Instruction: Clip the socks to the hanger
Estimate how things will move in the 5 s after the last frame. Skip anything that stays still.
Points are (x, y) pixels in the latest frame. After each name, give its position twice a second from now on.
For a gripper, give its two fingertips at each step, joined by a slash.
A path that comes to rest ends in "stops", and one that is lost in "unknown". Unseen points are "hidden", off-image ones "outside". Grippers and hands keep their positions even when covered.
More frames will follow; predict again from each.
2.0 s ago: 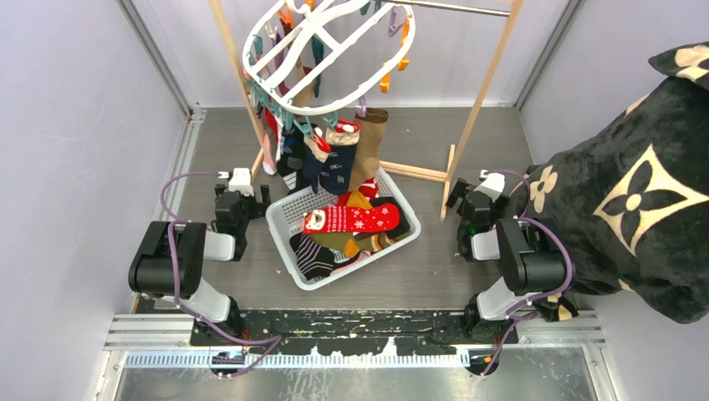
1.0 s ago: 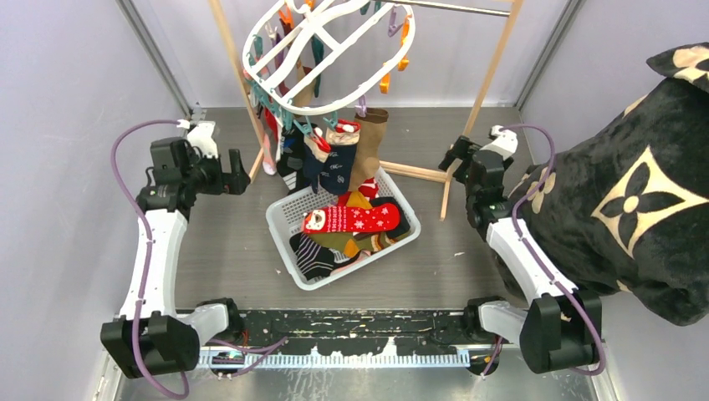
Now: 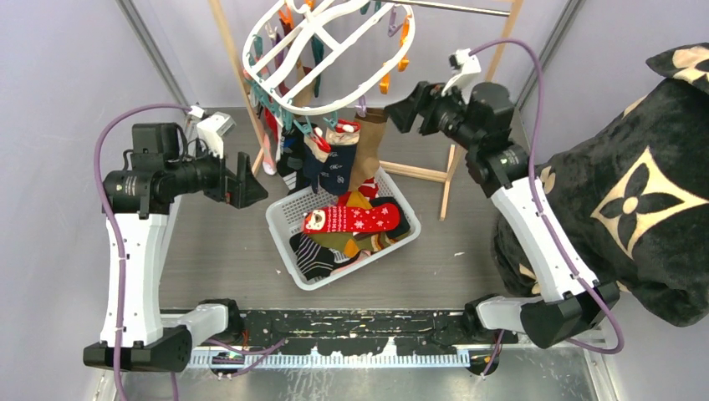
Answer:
tan brown sock: (368, 148) (368, 148) (368, 148) (364, 150) (357, 153) (358, 153) (368, 148) (372, 145) (370, 150) (355, 156) (325, 171)
robot's left gripper: (240, 181)/(267, 193) (248, 187)/(273, 200) (249, 184)/(273, 196) (247, 162)/(272, 165) (245, 139)/(266, 134) (249, 132)/(265, 128) (250, 129)/(273, 134) (247, 145)/(271, 156) (243, 154)/(270, 168) (244, 155)/(273, 168) (239, 146)/(272, 161)
robot's right gripper: (387, 108)/(412, 104) (379, 99)/(393, 92) (378, 91)/(384, 86) (383, 92)/(385, 89) (375, 96)/(377, 95) (368, 110)/(372, 108) (389, 77)/(404, 81) (393, 56)/(406, 65) (389, 54)/(396, 61) (378, 68)/(383, 72) (341, 81)/(345, 85)

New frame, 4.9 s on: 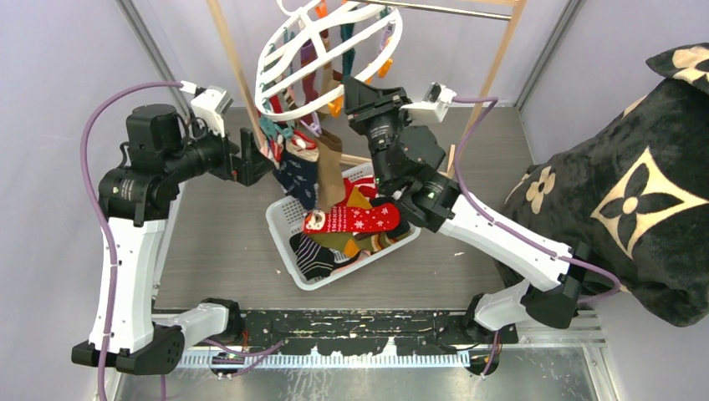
white round clip hanger: (328, 60) (316, 60) (310, 57) (306, 56) (317, 57) (321, 54) (320, 54) (319, 57) (319, 58) (316, 57) (314, 55)
tan brown sock: (329, 172) (301, 170) (290, 170) (288, 168) (322, 166) (352, 154) (352, 152) (334, 158) (323, 162) (290, 181) (273, 187)
robot's left gripper: (241, 149)/(274, 163) (239, 145)/(270, 161) (245, 140)/(277, 147) (250, 134)/(278, 142) (250, 161)/(281, 168) (247, 156)/(279, 164) (250, 159)/(280, 168) (252, 162)/(280, 173) (250, 169)/(279, 182) (253, 188)/(280, 207) (254, 182)/(270, 197)
robot's right gripper: (347, 79)/(351, 83) (313, 91)/(318, 95) (296, 95)/(302, 97) (276, 113)/(283, 114) (294, 136)/(312, 132) (343, 163)/(365, 150) (347, 162)/(365, 146) (343, 161)/(356, 147) (314, 171)/(314, 171) (275, 177)/(275, 177) (262, 173)/(262, 173)

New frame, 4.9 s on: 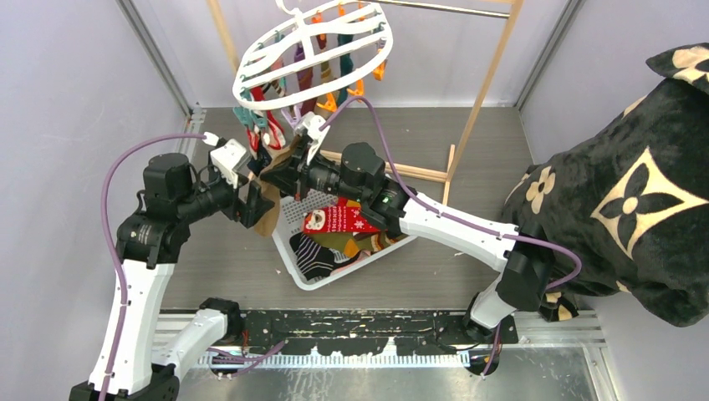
white round clip hanger: (314, 55) (314, 55) (313, 55) (312, 55) (311, 55) (311, 55) (307, 55) (302, 59) stops
tan brown sock: (275, 188) (267, 184) (258, 178) (252, 173) (249, 170) (247, 170) (268, 171) (306, 160) (278, 164) (269, 166) (269, 166)
robot's left gripper: (250, 181)/(274, 202) (259, 187)/(261, 188) (245, 180)/(247, 181) (233, 171)/(235, 172) (232, 168)/(233, 169) (229, 167)/(231, 168) (221, 164)/(239, 172) (211, 170)/(247, 188) (242, 126)/(269, 134) (260, 110)/(278, 109) (265, 113)/(278, 112)
robot's right gripper: (263, 173)/(263, 173) (266, 182)/(279, 167) (315, 145)/(333, 131) (318, 128)/(328, 114) (315, 122)/(318, 109) (318, 117)/(319, 110) (317, 114)/(317, 112) (286, 129)/(290, 126) (272, 128)/(277, 124) (271, 125)/(277, 121) (266, 128)/(272, 124)

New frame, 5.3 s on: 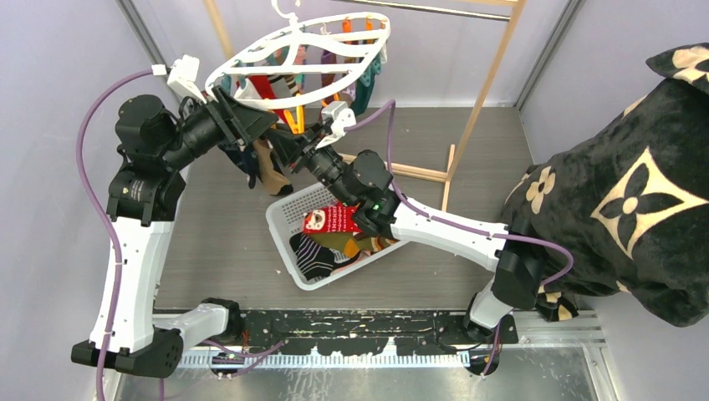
red snowflake Christmas sock: (351, 219) (351, 219) (351, 219) (351, 219) (351, 219) (350, 218) (345, 216) (333, 205) (319, 191) (282, 177) (279, 176)
tan brown sock: (269, 166) (255, 164) (259, 158) (250, 164) stops
robot's left gripper: (265, 116)/(276, 114) (263, 112)/(266, 111) (257, 113)/(260, 113) stops
robot's right gripper: (264, 129)/(270, 125) (255, 137)/(270, 126) (308, 171)/(341, 152) (324, 234)/(340, 209) (306, 236)/(314, 214) (310, 230)/(313, 220) (309, 211)/(309, 210) (305, 171)/(306, 170) (291, 150)/(292, 150) (274, 150)/(275, 150) (271, 147)/(272, 146)

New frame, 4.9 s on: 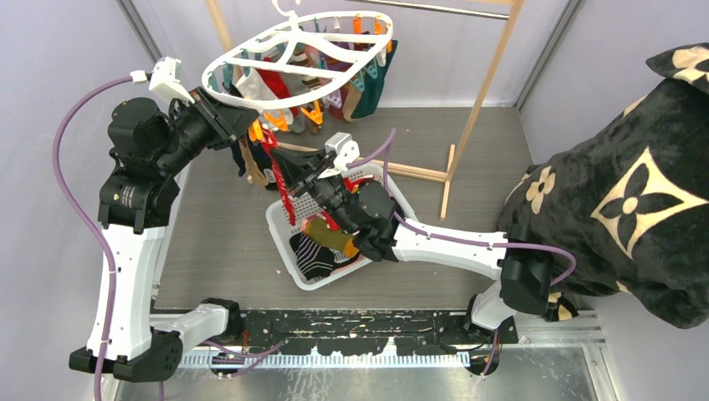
red snowflake Christmas sock: (279, 176) (278, 175) (275, 176) (271, 179) (267, 179) (261, 181) (252, 180) (243, 177) stops
robot's left gripper: (251, 113)/(255, 112) (251, 113)/(254, 111) (250, 113)/(254, 111) (238, 117)/(262, 107) (226, 170)/(250, 170) (253, 184)/(280, 188) (248, 174)/(250, 175) (240, 170)/(242, 170) (239, 170)/(241, 170) (237, 168)/(238, 168) (234, 166)/(236, 166)
robot's right gripper: (272, 147)/(272, 147) (268, 148)/(268, 148) (264, 146)/(264, 146) (260, 143)/(261, 143) (256, 142)/(257, 141) (246, 141)/(248, 140) (241, 148)/(255, 139) (293, 128)/(312, 118) (272, 132)/(287, 120) (272, 123)/(283, 113) (275, 121)/(288, 112)

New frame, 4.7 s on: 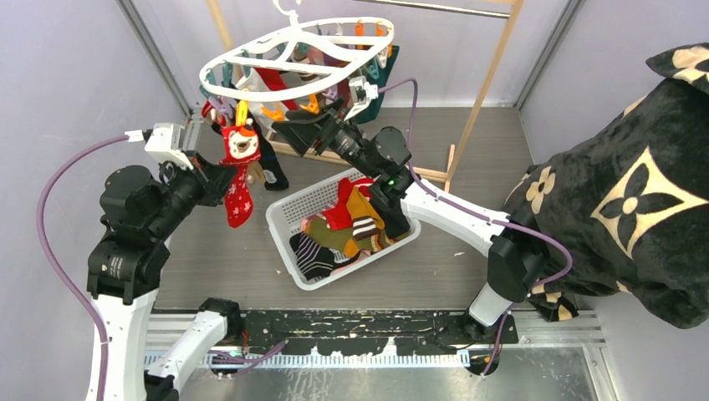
robot's right gripper: (274, 122)/(287, 112) (274, 119)/(283, 113) (278, 120)/(284, 113) (280, 121)/(285, 115) (279, 115)/(283, 110) (270, 125)/(273, 121) (271, 133)/(282, 127) (286, 118)/(300, 108) (279, 127)/(291, 117) (274, 122)/(285, 112) (275, 116)/(284, 109)

